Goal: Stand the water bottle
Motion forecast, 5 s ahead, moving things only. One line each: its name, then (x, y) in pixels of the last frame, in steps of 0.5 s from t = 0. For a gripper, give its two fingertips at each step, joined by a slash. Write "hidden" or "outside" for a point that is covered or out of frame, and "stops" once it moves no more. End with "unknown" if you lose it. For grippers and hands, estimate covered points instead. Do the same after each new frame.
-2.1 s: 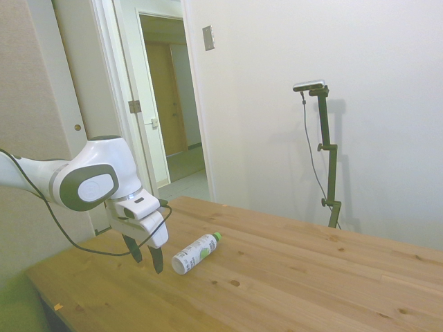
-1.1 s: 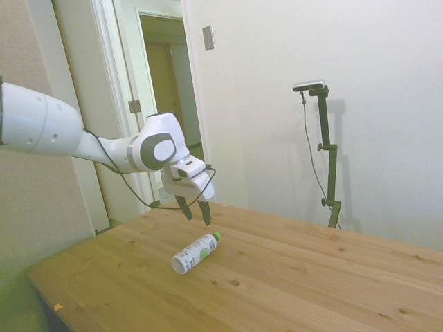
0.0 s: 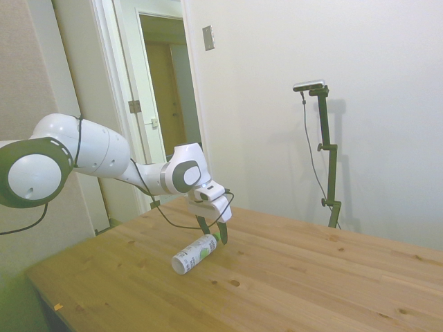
white water bottle with green cap: (197, 252) (197, 252) (197, 252) (197, 251) (200, 235) (214, 213) (236, 206) (259, 206) (280, 198) stops
gripper: (224, 241)/(210, 236) (225, 242)/(210, 237) (224, 242)/(213, 238) (221, 240)/(217, 238) (223, 223)/(219, 221) (232, 187)/(229, 186) (251, 174)/(249, 173) (268, 176)/(266, 175) (288, 166)/(286, 165) (293, 175)/(291, 174) (278, 165)/(276, 165)

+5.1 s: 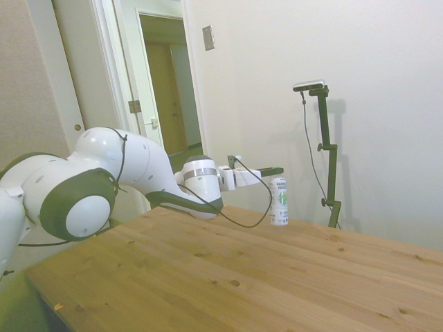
white water bottle with green cap: (279, 198) (282, 212) (282, 216) (282, 219) stops
gripper: (279, 170)/(276, 169) (283, 184)/(281, 183) (284, 189)/(282, 188) (283, 191)/(280, 190) (282, 192)/(275, 189) (278, 187)/(268, 182) (256, 173)/(246, 168) (247, 174)/(237, 168) (237, 186)/(227, 179) (221, 196)/(210, 189) (201, 208)/(189, 201)

